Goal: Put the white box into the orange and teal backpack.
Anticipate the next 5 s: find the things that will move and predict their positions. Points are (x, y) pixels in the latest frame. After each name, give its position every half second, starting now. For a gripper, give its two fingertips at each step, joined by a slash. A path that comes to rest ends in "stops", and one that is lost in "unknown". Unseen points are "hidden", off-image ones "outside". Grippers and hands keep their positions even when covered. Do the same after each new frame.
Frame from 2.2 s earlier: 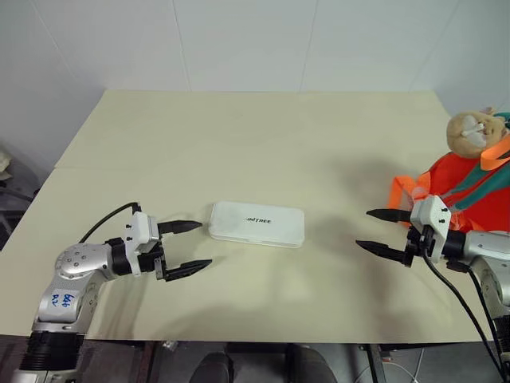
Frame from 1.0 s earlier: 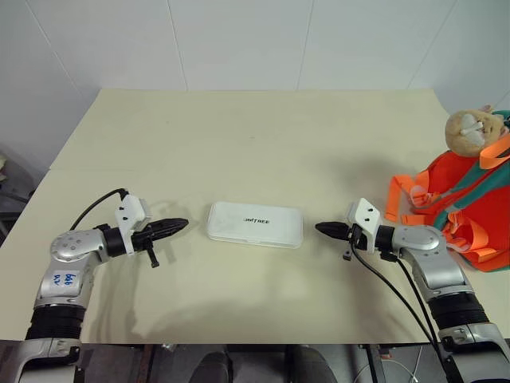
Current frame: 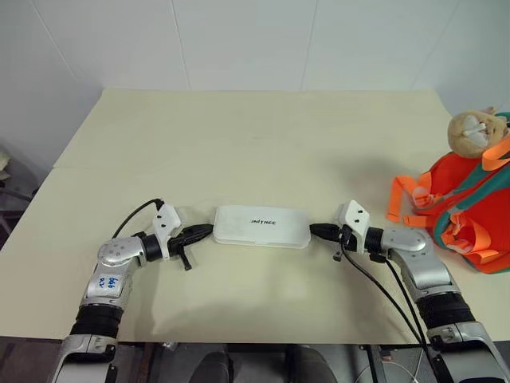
white box: (262, 227) (273, 232) (285, 238) (288, 239) (288, 239) (288, 239) (288, 239) (281, 239) (271, 241) (269, 243) (265, 236)
left gripper: (213, 227)/(214, 229) (224, 236)/(224, 238) (235, 244)/(236, 246) (228, 245)/(232, 249) (213, 243)/(223, 250) (228, 244)/(238, 246) (241, 242)/(249, 242) (250, 241)/(256, 240) (255, 243)/(259, 242) (252, 246)/(255, 246) (246, 243)/(248, 241)
right gripper: (309, 227)/(309, 229) (321, 232)/(321, 235) (334, 238)/(334, 241) (344, 232)/(341, 240) (358, 220)/(348, 235) (347, 220)/(336, 233) (337, 225)/(325, 238) (326, 227)/(313, 241) (318, 231)/(306, 246) (325, 237)/(315, 252) (373, 228)/(358, 242)

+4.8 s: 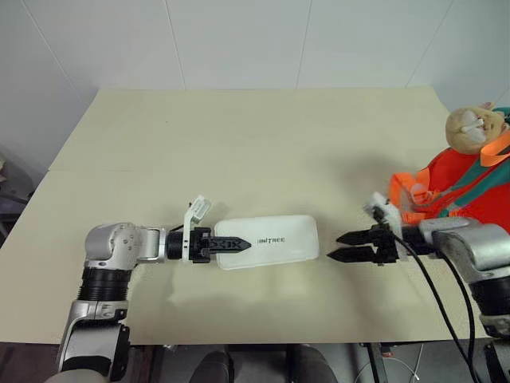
white box: (267, 242) (263, 227) (268, 234) (268, 236) (260, 235) (221, 218) (194, 213) (212, 128) (253, 143) (250, 139) (260, 154)
orange and teal backpack: (489, 196) (496, 196) (492, 195) (488, 193) (477, 181) (356, 169) (357, 198) (357, 206) (354, 207) (354, 203) (355, 203)
plush hamster zipper charm: (475, 130) (485, 135) (479, 132) (475, 130) (454, 117) (308, 119) (335, 170) (324, 185) (313, 186) (308, 175) (314, 174)
left gripper: (249, 246)/(252, 245) (241, 238)/(243, 236) (245, 244)/(247, 243) (245, 247)/(248, 246) (239, 246)/(241, 244) (204, 229)/(206, 227) (178, 227)/(178, 226) (189, 161)/(190, 157) (225, 168)/(227, 169) (225, 158)/(228, 161) (235, 164)/(238, 169)
right gripper: (335, 240)/(326, 255) (430, 209)/(407, 221) (449, 203)/(429, 206) (446, 188)/(433, 181) (427, 179)/(414, 172) (333, 199)/(318, 191) (363, 239)/(358, 242) (353, 251)/(347, 256) (343, 251)/(335, 257) (339, 251)/(332, 256) (336, 250)/(329, 256)

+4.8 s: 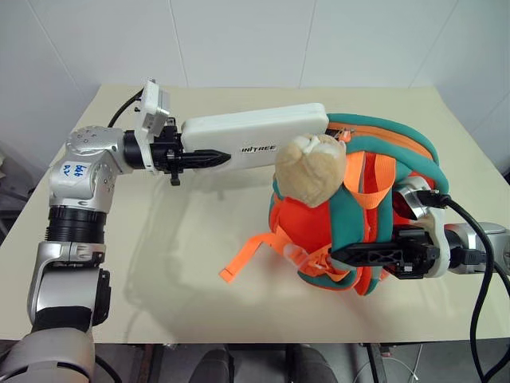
white box: (255, 138) (268, 179) hidden hidden hidden hidden hidden hidden hidden hidden hidden
orange and teal backpack: (355, 202) (355, 206) (354, 207) (352, 209) (348, 207) (346, 207) (344, 209) (341, 209) (338, 209) (338, 212) (335, 202)
plush hamster zipper charm: (310, 169) (320, 181) (320, 182) (320, 184) (312, 186) (309, 186) (302, 185) (274, 164) (234, 164) (230, 205) (234, 226)
left gripper: (229, 152)/(232, 156) (245, 182)/(247, 189) (285, 189)/(285, 196) (319, 182)/(311, 206) (245, 154)/(242, 188) (290, 158)/(280, 200) (309, 160)/(302, 200) (274, 146)/(279, 170) (236, 151)/(239, 167) (235, 193)/(237, 207) (238, 214)/(239, 228)
right gripper: (337, 250)/(330, 255) (335, 251)/(328, 257) (335, 253)/(327, 259) (334, 255)/(327, 260) (330, 253)/(323, 259) (327, 252)/(320, 258) (325, 252)/(318, 257) (324, 252)/(317, 258) (325, 255)/(318, 260) (328, 257)/(320, 263) (328, 239)/(320, 243)

